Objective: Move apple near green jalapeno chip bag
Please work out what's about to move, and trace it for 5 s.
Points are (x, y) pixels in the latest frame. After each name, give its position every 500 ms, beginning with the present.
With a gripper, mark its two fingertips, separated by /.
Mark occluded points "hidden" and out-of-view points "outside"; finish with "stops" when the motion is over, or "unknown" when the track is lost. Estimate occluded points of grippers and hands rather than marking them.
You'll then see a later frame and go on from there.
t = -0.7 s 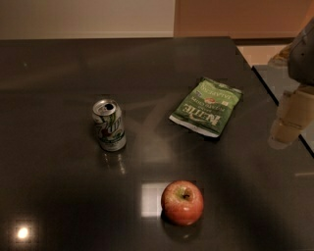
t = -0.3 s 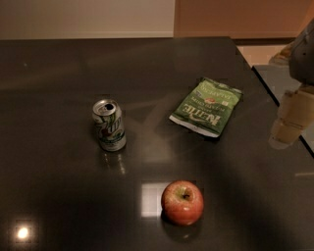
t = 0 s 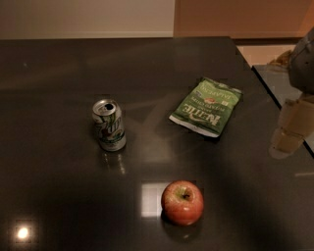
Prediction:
red apple: (183, 203) (183, 203) (183, 203) (183, 203) (183, 203) (183, 203) (183, 203) (183, 202) (193, 184) (209, 157) (219, 143)
robot gripper: (268, 66)/(276, 154) (248, 89)/(269, 181) (229, 110)/(257, 205) (210, 128)/(243, 228) (193, 144)/(227, 249) (181, 155)/(214, 249) (174, 166)/(200, 244) (170, 176)/(185, 233) (180, 163)/(190, 210) (198, 138)/(203, 180) (209, 126)/(213, 164)

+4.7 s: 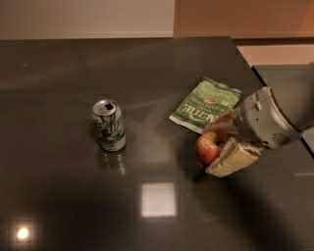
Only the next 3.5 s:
red apple: (214, 149) (221, 140) (228, 131) (234, 123) (237, 120) (239, 118) (241, 119) (242, 120)
robot gripper: (204, 131)/(208, 172) (211, 124)/(215, 160) (219, 118)/(222, 149) (225, 112)/(228, 139) (229, 108)/(232, 136) (232, 105)/(234, 136) (236, 98)/(236, 141) (239, 93)/(237, 144)

